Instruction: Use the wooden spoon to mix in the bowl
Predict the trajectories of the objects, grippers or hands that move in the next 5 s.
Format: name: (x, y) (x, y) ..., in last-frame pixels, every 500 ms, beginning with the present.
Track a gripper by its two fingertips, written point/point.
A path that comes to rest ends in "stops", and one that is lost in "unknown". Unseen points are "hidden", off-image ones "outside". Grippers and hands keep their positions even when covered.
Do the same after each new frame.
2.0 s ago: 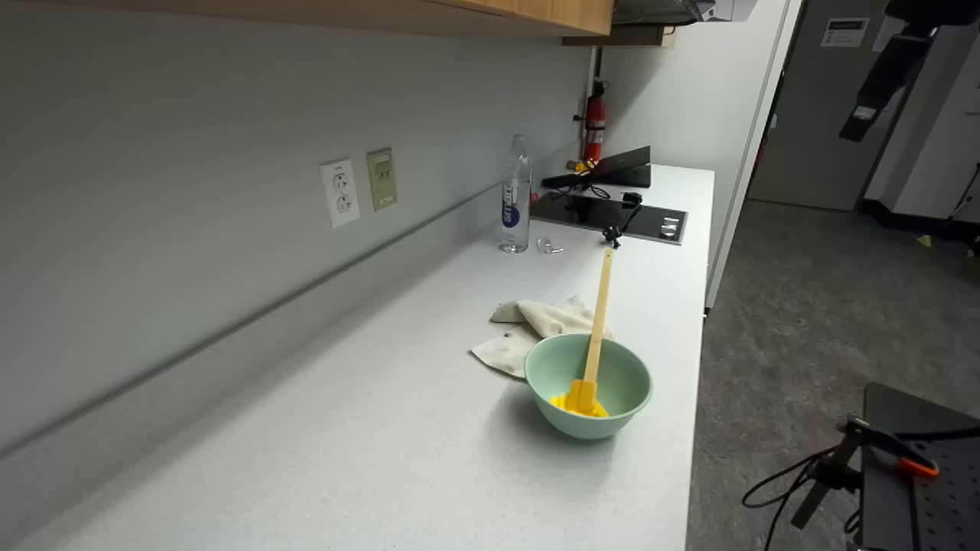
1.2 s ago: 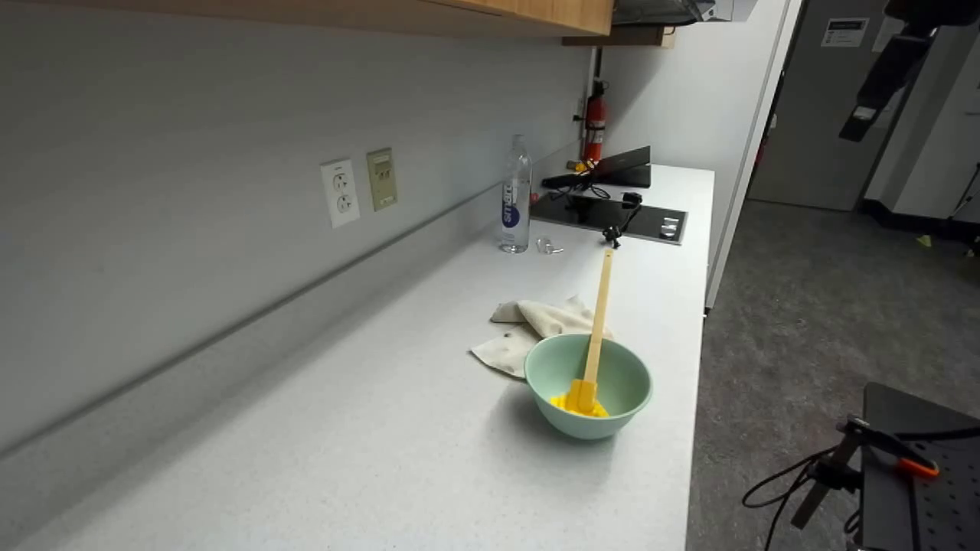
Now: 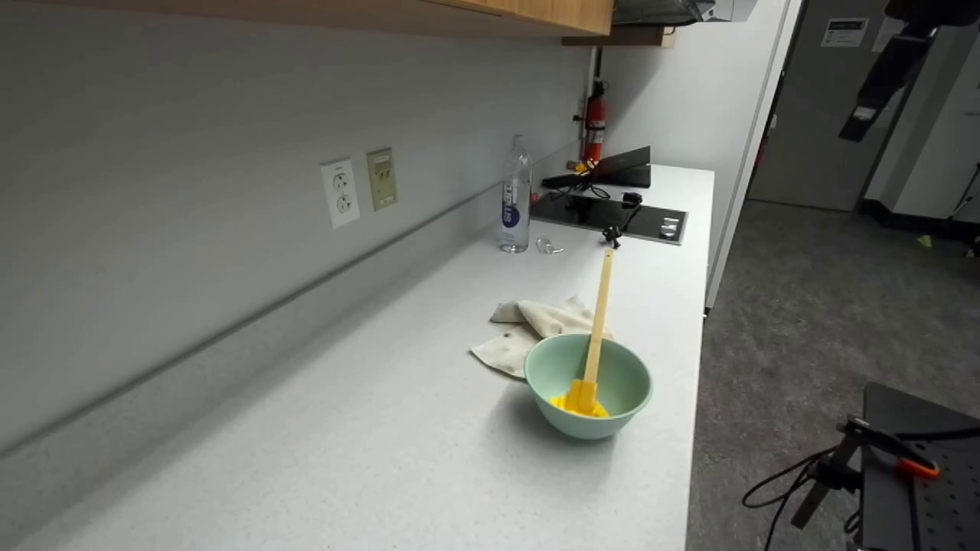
gripper: (865, 120)/(850, 137) (864, 122)/(849, 138) (861, 126)/(847, 141) (861, 126)/(847, 141) (818, 125)/(808, 137) (753, 135)/(740, 145) (752, 144)/(738, 154) (717, 190)/(685, 201) (661, 226)/(609, 235) (665, 221)/(610, 227) (676, 240)/(617, 240)

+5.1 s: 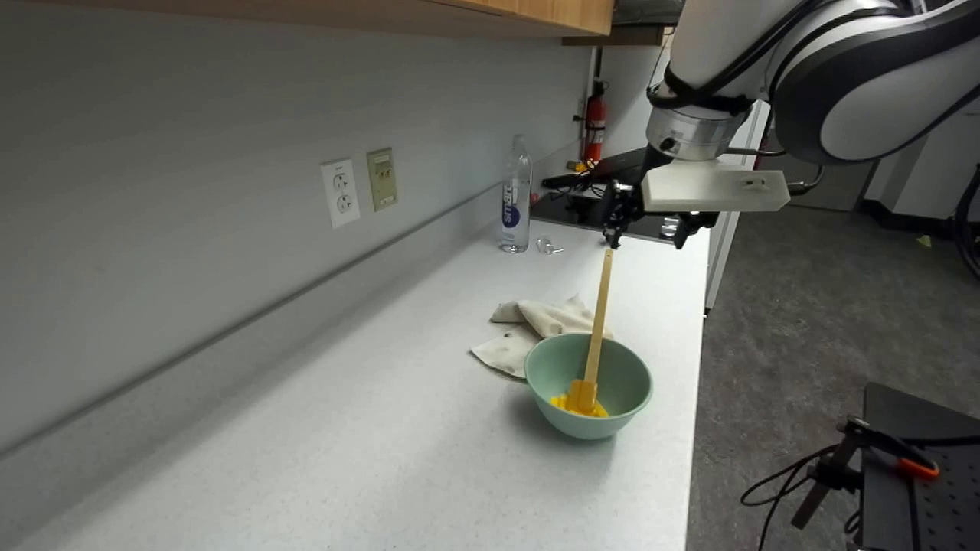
wooden spatula with yellow head: (593, 344) (593, 344) (593, 344) (593, 344) (593, 344) (593, 344) (593, 344) (599, 339) (609, 330) (620, 320) (626, 331)
green bowl: (588, 386) (588, 386) (588, 386) (588, 386) (588, 386) (588, 386) (588, 386) (595, 388) (606, 391) (618, 394) (621, 395)
yellow food pieces: (579, 407) (579, 407) (579, 407) (579, 407) (579, 407) (579, 407) (579, 407) (586, 409) (598, 412) (610, 414) (612, 415)
gripper: (674, 243)/(615, 243) (659, 255)/(601, 253) (659, 261)/(603, 261) (647, 261)/(592, 260) (634, 267)/(581, 265) (636, 270)/(583, 267) (623, 274)/(592, 273) (609, 271)/(600, 271) (607, 254)/(597, 253) (611, 215)/(601, 214) (615, 219)/(605, 219)

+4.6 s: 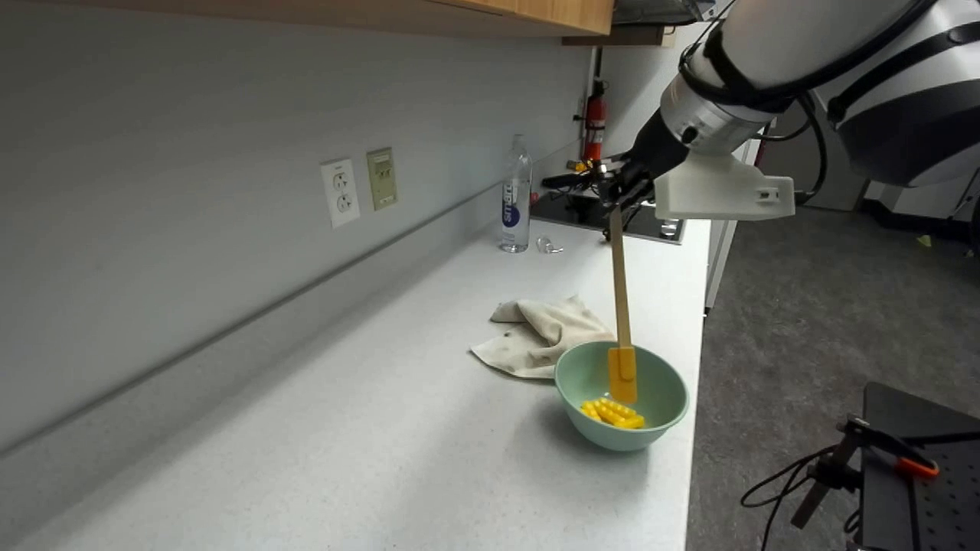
wooden spatula with yellow head: (622, 318) (627, 334) (632, 349) (607, 346) (590, 333) (607, 338) (619, 338) (620, 347) (609, 329) (611, 325) (623, 344)
gripper: (613, 211)/(602, 211) (616, 222)/(605, 222) (617, 248)/(607, 249) (598, 247)/(588, 248) (583, 229)/(573, 229) (591, 233)/(581, 234) (599, 231)/(589, 233) (603, 246)/(593, 247) (599, 230)/(589, 230) (595, 209)/(585, 209) (607, 237)/(597, 238)

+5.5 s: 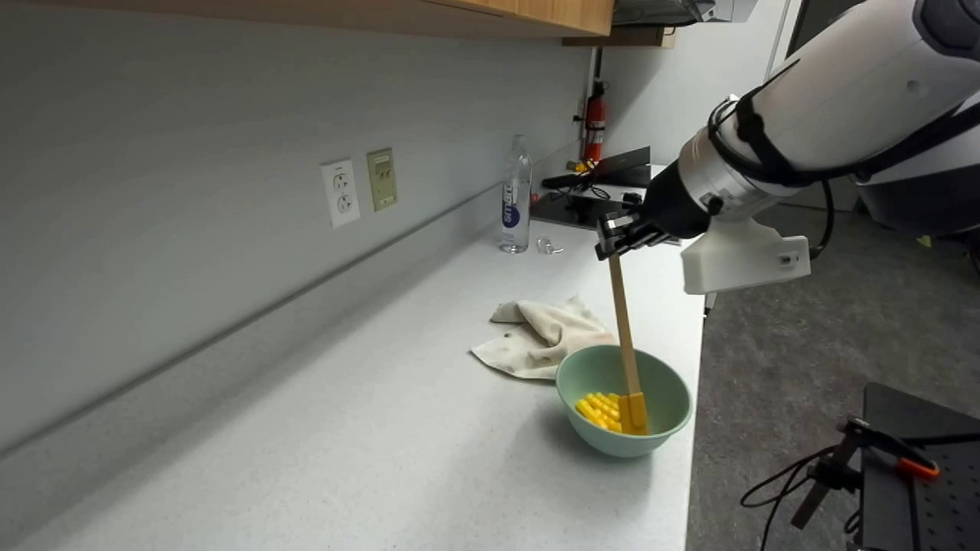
wooden spatula with yellow head: (626, 354) (609, 338) (612, 337) (617, 337) (624, 339) (633, 349) (626, 337) (620, 326) (624, 335) (628, 345) (625, 351)
gripper: (609, 252)/(599, 253) (602, 239)/(592, 240) (602, 211)/(592, 211) (597, 208)/(587, 209) (609, 236)/(599, 237) (619, 250)/(609, 251) (619, 236)/(609, 237) (616, 219)/(606, 219) (613, 215)/(603, 216) (613, 235)/(602, 236) (615, 259)/(605, 260)

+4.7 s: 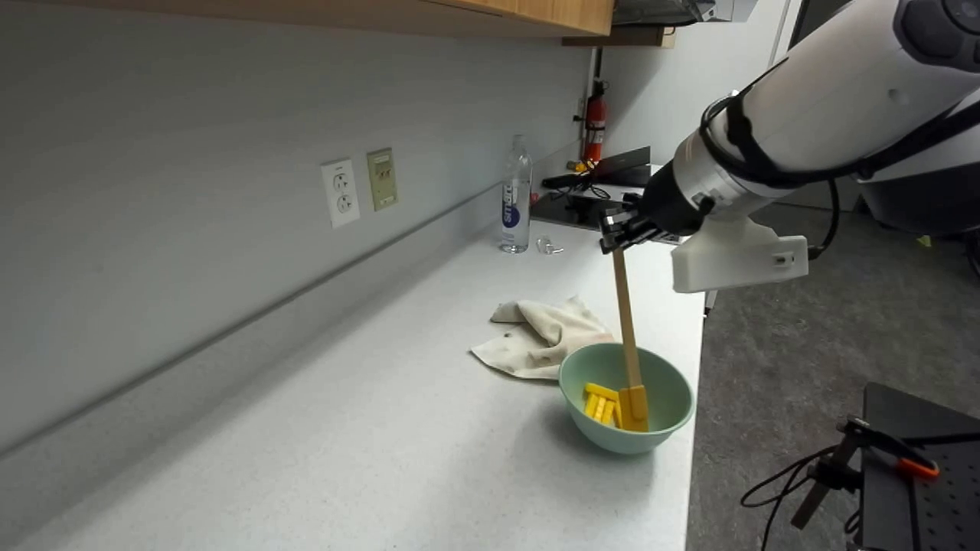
wooden spatula with yellow head: (629, 349) (622, 352) (614, 355) (612, 333) (607, 314) (604, 287) (616, 314) (628, 342) (637, 365) (623, 355) (612, 337)
green bowl: (626, 398) (632, 402) (637, 406) (635, 404) (634, 401) (634, 401) (638, 404) stops
yellow food pieces: (608, 407) (611, 410) (614, 413) (620, 410) (619, 412) (619, 415) (623, 417) stops
gripper: (614, 246)/(603, 247) (615, 263)/(605, 264) (608, 251)/(598, 251) (611, 231)/(601, 231) (610, 211)/(599, 211) (613, 178)/(602, 177) (626, 206)/(615, 206) (632, 252)/(621, 253) (622, 265)/(611, 266) (612, 254)/(602, 254) (612, 240)/(602, 240)

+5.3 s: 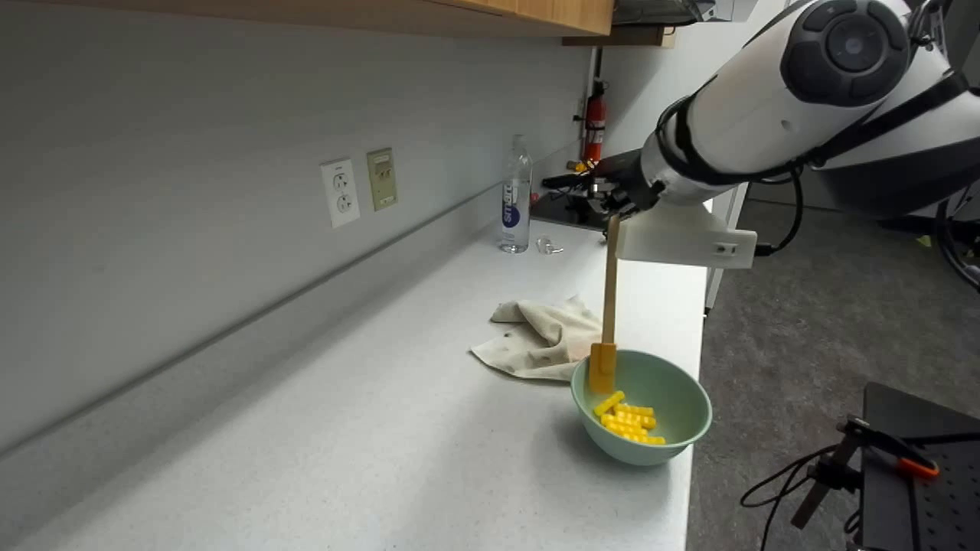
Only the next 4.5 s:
wooden spatula with yellow head: (608, 317) (605, 276) (600, 260) (586, 315) (582, 425) (587, 492) (577, 501) (561, 511) (553, 523) (553, 523)
gripper: (614, 215)/(603, 214) (617, 173)/(606, 171) (620, 133)/(608, 130) (591, 178)/(578, 175) (562, 289)/(549, 289) (548, 374)/(536, 376) (536, 388)/(523, 391) (545, 370)/(509, 379) (564, 342)/(499, 359) (591, 291)/(528, 315)

